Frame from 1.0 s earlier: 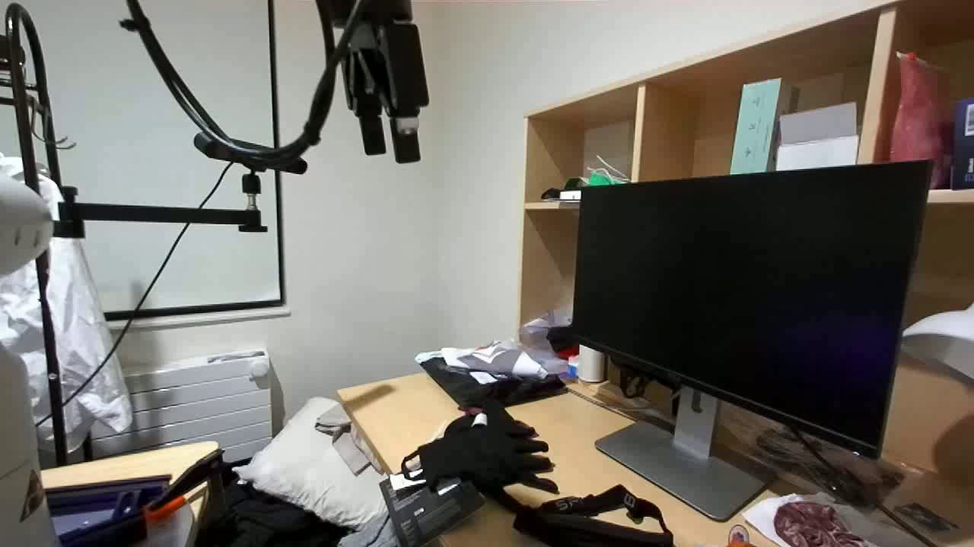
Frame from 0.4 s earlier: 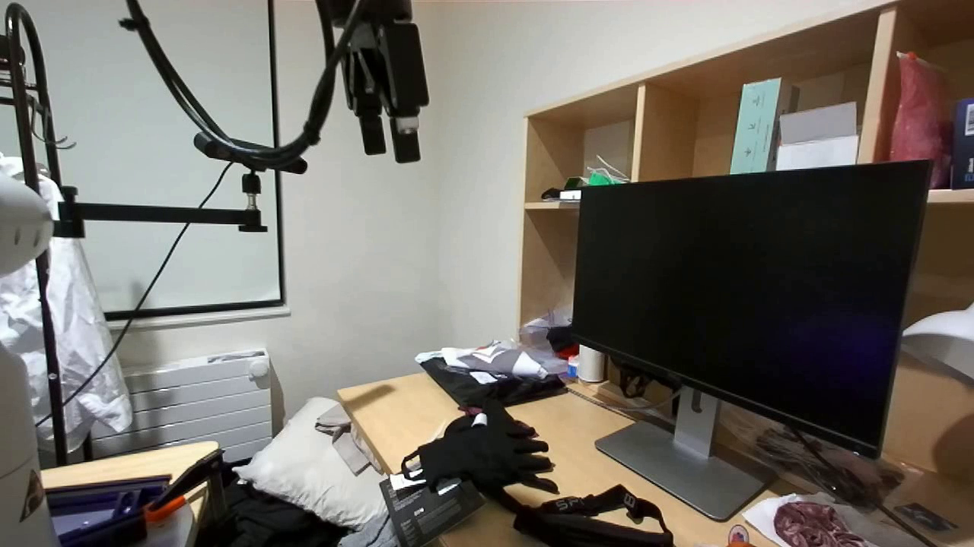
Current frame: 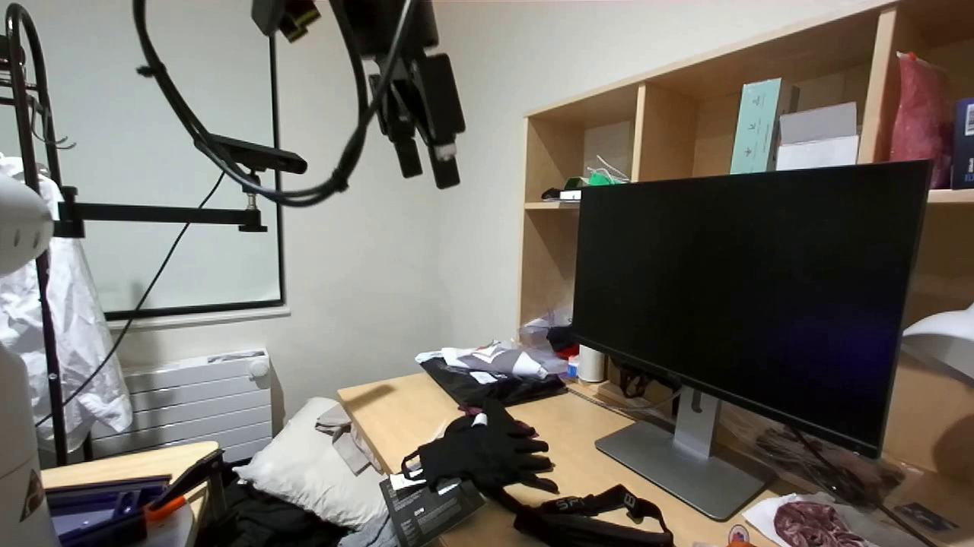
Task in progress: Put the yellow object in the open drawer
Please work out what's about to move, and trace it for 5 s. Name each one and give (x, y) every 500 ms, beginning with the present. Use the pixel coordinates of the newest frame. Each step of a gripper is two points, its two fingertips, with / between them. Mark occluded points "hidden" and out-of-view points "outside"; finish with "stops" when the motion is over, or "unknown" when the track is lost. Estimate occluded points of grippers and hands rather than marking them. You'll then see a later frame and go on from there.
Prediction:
gripper: (448, 189)/(416, 179) (504, 370)/(472, 333) (583, 443)/(540, 400) (677, 536)/(627, 474) outside/(636, 482) outside/(662, 541) outside outside outside outside outside

